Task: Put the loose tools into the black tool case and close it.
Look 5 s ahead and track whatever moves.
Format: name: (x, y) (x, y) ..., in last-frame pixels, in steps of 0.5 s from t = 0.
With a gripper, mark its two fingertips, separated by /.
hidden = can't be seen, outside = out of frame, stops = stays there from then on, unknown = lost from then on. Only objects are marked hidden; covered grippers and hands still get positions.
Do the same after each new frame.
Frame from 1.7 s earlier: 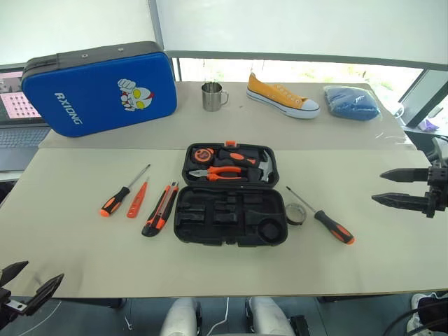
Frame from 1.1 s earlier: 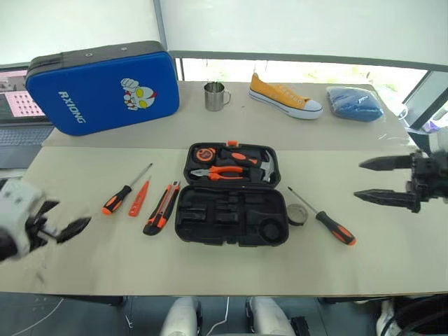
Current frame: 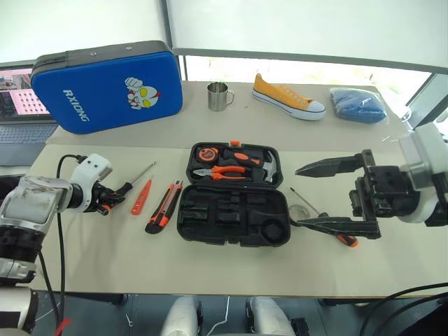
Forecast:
black and orange screwdriver: (126, 189) (189, 186) (224, 189) (222, 192) stops
black and orange screwdriver: (327, 220) (327, 220) (327, 220) (327, 220) (327, 220) (327, 220) (327, 220) (327, 220) (327, 220) (327, 221) (312, 203)
left gripper: (116, 193)/(125, 200) (175, 187)/(179, 193) (210, 188)/(211, 194) (209, 186)/(210, 205) (220, 188)/(222, 196) (222, 187)/(223, 192) (226, 174)/(226, 183) (234, 150)/(234, 174) (237, 147)/(234, 184) (232, 152)/(230, 190) (213, 158)/(214, 196)
right gripper: (295, 173)/(296, 222) (314, 184)/(306, 225) (327, 189)/(312, 224) (327, 183)/(309, 218) (325, 181)/(308, 215) (324, 183)/(307, 217) (330, 189)/(312, 220) (368, 216)/(344, 239) (379, 233)/(356, 250) (345, 225)/(330, 237) (323, 207)/(316, 216)

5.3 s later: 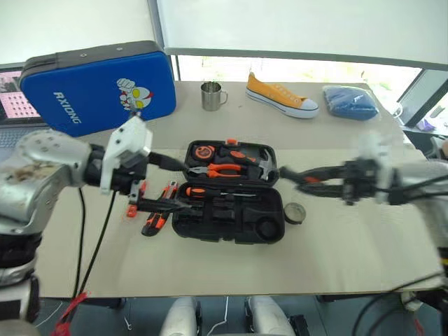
black and orange screwdriver: (289, 174) (244, 200) (246, 200) (247, 199) (246, 198) (246, 198) (246, 198) (242, 199) (237, 201) (239, 201) (242, 203)
left gripper: (190, 169)/(192, 207) (162, 187)/(165, 225) (165, 181)/(168, 220) (169, 178)/(172, 216) (169, 175)/(172, 213) (169, 174)/(172, 212) stops
right gripper: (297, 175)/(296, 188) (258, 195)/(259, 207) (255, 195)/(256, 210) (251, 183)/(249, 209) (249, 198)/(249, 204) (247, 195)/(246, 209) (246, 196)/(246, 206) (242, 197)/(243, 206) (235, 200)/(237, 208) (236, 196)/(237, 208) (237, 193)/(237, 208)

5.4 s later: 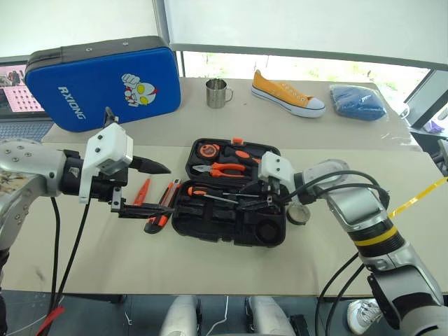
orange voltage tester pen: (141, 196) (141, 196) (141, 196) (143, 195) (143, 195) (139, 197) (139, 195) (128, 189) (157, 195) (187, 200) (210, 205)
left gripper: (171, 172)/(174, 210) (171, 172)/(174, 210) (170, 172)/(174, 209) (118, 191)/(134, 219) (83, 199)/(110, 216) (141, 189)/(143, 195) (136, 193)/(141, 200) (127, 189)/(131, 195) (154, 193)/(156, 199) (181, 197)/(182, 204) (203, 199)/(203, 207)
right gripper: (238, 191)/(237, 208) (238, 198)/(238, 204) (234, 198)/(235, 203) (247, 185)/(249, 207) (260, 170)/(261, 210) (251, 176)/(247, 216) (247, 169)/(244, 211) (250, 174)/(246, 215) (259, 179)/(252, 219) (268, 185)/(258, 223) (274, 189)/(262, 226)

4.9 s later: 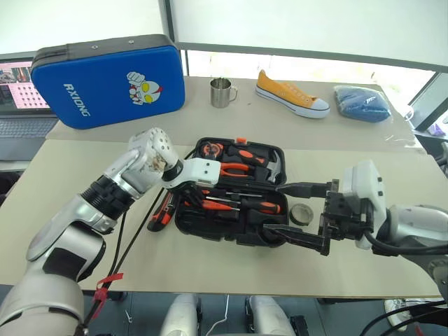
left gripper: (203, 200)/(202, 207) (203, 192)/(200, 210) (212, 187)/(210, 200) (220, 195)/(219, 199) (220, 199)/(219, 204) (216, 202)/(215, 206) (210, 202)/(209, 206) (179, 187)/(181, 193) (115, 187)/(135, 204) (118, 190)/(138, 207) (141, 194)/(155, 206)
right gripper: (275, 189)/(262, 226) (272, 188)/(260, 226) (272, 188)/(259, 225) (272, 190)/(259, 224) (271, 192)/(258, 225) (270, 192)/(257, 226) (270, 192)/(257, 226) (267, 190)/(257, 225) (267, 188)/(263, 226) (264, 189)/(259, 227) (261, 190)/(254, 228)

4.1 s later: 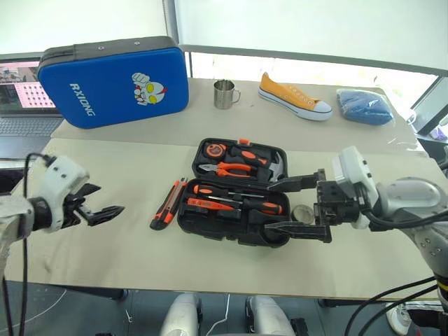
orange and black utility knife: (169, 204) (166, 202) (164, 200) (169, 199) (211, 196) (224, 212) (217, 224) (215, 227) (217, 228) stops
left gripper: (101, 188)/(125, 208) (123, 191)/(142, 207) (145, 195)/(159, 206) (163, 197)/(174, 207) (197, 196)/(202, 208) (209, 210)/(209, 221) (204, 220)/(202, 231) (202, 217)/(201, 237) (204, 207)/(202, 226) (199, 217)/(196, 224) (201, 216)/(197, 220)
right gripper: (267, 188)/(264, 226) (264, 189)/(258, 227) (261, 190)/(253, 228) (263, 192)/(253, 230) (274, 203)/(266, 245) (281, 207)/(272, 248) (283, 205)/(271, 244) (279, 201)/(267, 239) (276, 197)/(264, 234) stops

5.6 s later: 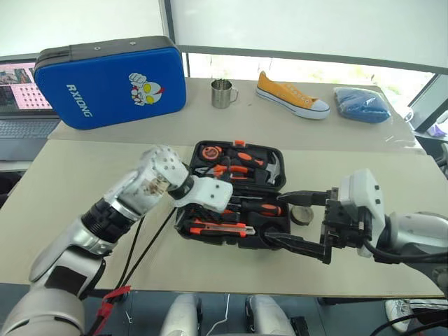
roll of black tape: (301, 215) (301, 215) (301, 215) (301, 215) (301, 215) (298, 215) (283, 215) (273, 231) stops
left gripper: (221, 218)/(218, 222) (221, 225)/(218, 230) (214, 171)/(216, 184) (195, 169)/(193, 209) (201, 167)/(201, 209) (209, 157)/(208, 201) (207, 169)/(204, 212) (206, 169)/(204, 210) (195, 166)/(195, 204) (170, 200)/(169, 203) (178, 200)/(177, 205)
right gripper: (277, 198)/(264, 234) (276, 200)/(264, 237) (331, 213)/(314, 241) (354, 211)/(346, 244) (302, 207)/(301, 233) (293, 215)/(292, 223) (279, 220)/(277, 228) (270, 233)/(267, 245) (282, 191)/(281, 225) (298, 201)/(299, 204) (287, 203)/(288, 207)

